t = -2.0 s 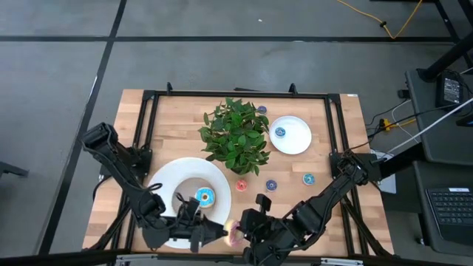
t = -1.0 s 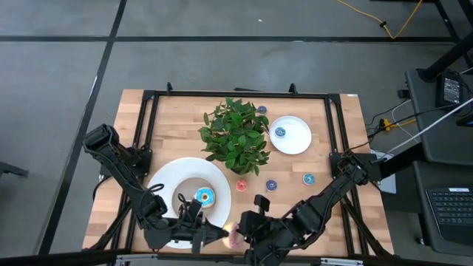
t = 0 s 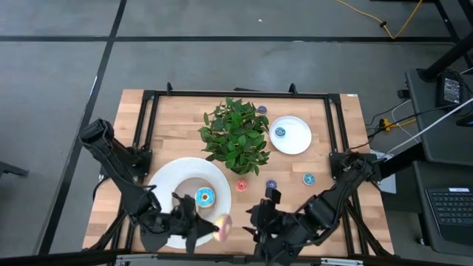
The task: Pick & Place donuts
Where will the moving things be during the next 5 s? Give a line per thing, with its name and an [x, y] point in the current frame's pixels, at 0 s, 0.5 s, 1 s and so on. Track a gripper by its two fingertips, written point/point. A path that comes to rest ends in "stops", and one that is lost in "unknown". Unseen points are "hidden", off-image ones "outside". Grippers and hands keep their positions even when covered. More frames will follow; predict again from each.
pink frosted donut: [222, 228] [212, 213] [202, 198] [191, 183] [191, 181] [191, 179] [191, 178] [191, 177] [191, 177] [191, 174] [188, 185]
robot's left gripper: [219, 228]/[219, 228] [200, 203]/[200, 203] [189, 187]/[189, 187] [187, 184]/[187, 184] [187, 184]/[187, 184] [187, 180]/[187, 181] [187, 179]/[187, 179] [187, 179]/[187, 179] [187, 179]/[187, 179] [187, 176]/[187, 176] [184, 186]/[184, 186]
robot's right gripper: [244, 228]/[247, 214] [251, 230]/[254, 215] [249, 227]/[254, 213] [265, 209]/[271, 197] [283, 196]/[288, 186] [283, 175]/[287, 166] [286, 157]/[290, 150] [290, 139]/[296, 133] [293, 119]/[299, 114] [296, 115]/[303, 109] [296, 116]/[302, 111]

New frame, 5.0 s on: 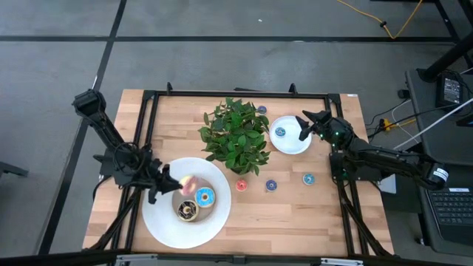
pink frosted donut: [188, 185] [183, 199] [188, 196] [191, 192] [188, 193] [186, 191] [187, 189] [189, 189] stops
robot's left gripper: [184, 186]/[184, 186] [178, 199]/[178, 199] [186, 196]/[186, 196] [190, 192]/[190, 192] [184, 193]/[184, 193] [183, 191]/[183, 191] [184, 189]/[184, 189] [186, 190]/[186, 190] stops

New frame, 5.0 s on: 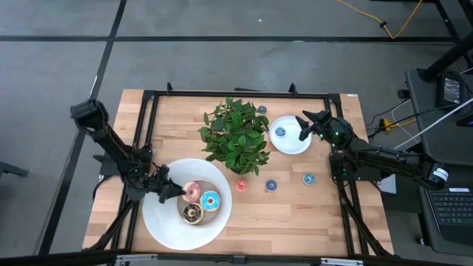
robot's left gripper: [186, 191]/[186, 194] [184, 187]/[184, 190] [182, 182]/[182, 186] [178, 170]/[179, 175] [182, 170]/[184, 175] [191, 180]/[196, 184] [189, 190]/[195, 194] [190, 191]/[196, 196] [191, 191]/[196, 195] [195, 193]/[195, 193] [197, 194]/[197, 194]

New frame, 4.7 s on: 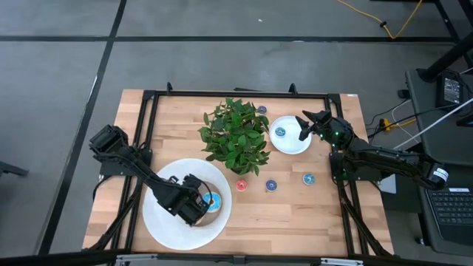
robot's left gripper: [195, 193]/[195, 193] [195, 196]/[195, 196] [194, 194]/[198, 197] [194, 194]/[198, 197] [197, 194]/[197, 194] [199, 193]/[199, 193] [199, 196]/[199, 197] [192, 193]/[198, 198] [193, 181]/[200, 190] [195, 169]/[198, 179] [189, 139]/[193, 148]

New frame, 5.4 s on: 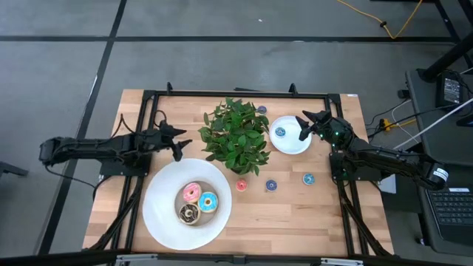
robot's left gripper: [188, 132]/[192, 140] [184, 123]/[189, 131] [179, 117]/[184, 125] stops
robot's right gripper: [296, 116]/[302, 111] [296, 116]/[302, 111] [296, 116]/[302, 111] [296, 116]/[302, 111] [296, 116]/[302, 111] [292, 116]/[298, 112] [303, 94]/[311, 89] [335, 81]/[346, 78] [338, 75]/[343, 71] [293, 81]/[298, 75] [264, 116]/[272, 106]

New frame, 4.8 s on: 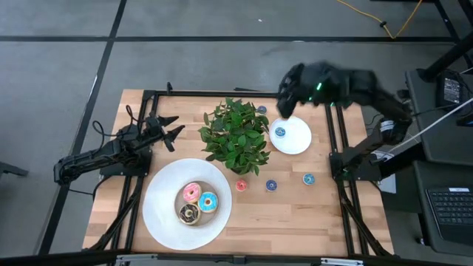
small red donut: [241, 185] [241, 185] [241, 185] [241, 185] [241, 185] [241, 185] hidden hidden hidden [284, 174] [310, 147]
robot's right gripper: [273, 95]/[280, 86] [276, 135]/[284, 124] [276, 182]/[282, 171] [263, 203]/[271, 193] [253, 199]/[263, 194] [243, 187]/[253, 183] [239, 188]/[249, 186] [241, 184]/[251, 181] [244, 186]/[248, 185] [262, 185]/[263, 184] [293, 165]/[294, 164]

